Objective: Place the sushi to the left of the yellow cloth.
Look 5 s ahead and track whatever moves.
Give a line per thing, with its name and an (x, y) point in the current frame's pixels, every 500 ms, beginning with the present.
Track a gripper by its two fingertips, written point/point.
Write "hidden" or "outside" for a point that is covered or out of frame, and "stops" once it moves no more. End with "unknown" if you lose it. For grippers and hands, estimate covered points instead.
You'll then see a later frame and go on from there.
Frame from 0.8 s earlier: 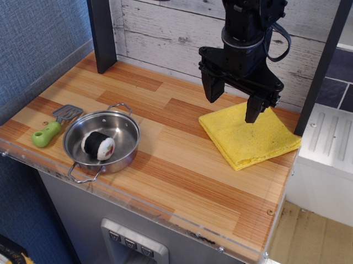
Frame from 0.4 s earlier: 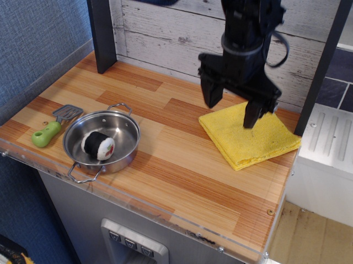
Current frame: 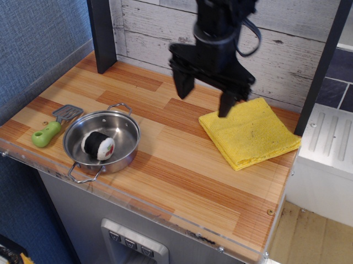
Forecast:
sushi roll: (98, 145) (98, 145) (98, 145) (98, 145) (97, 143) (96, 138) (98, 115) (146, 84) (165, 90) (180, 98) (195, 101)
black robot gripper: (182, 98)/(222, 117) (134, 114)/(174, 129) (86, 129)/(127, 140) (70, 140)/(108, 149) (76, 148)/(107, 156) (80, 150)/(107, 157) (82, 129)/(110, 136) (132, 96)/(158, 104) (152, 102)/(176, 108) (163, 109)/(191, 116) (173, 111)/(207, 118)

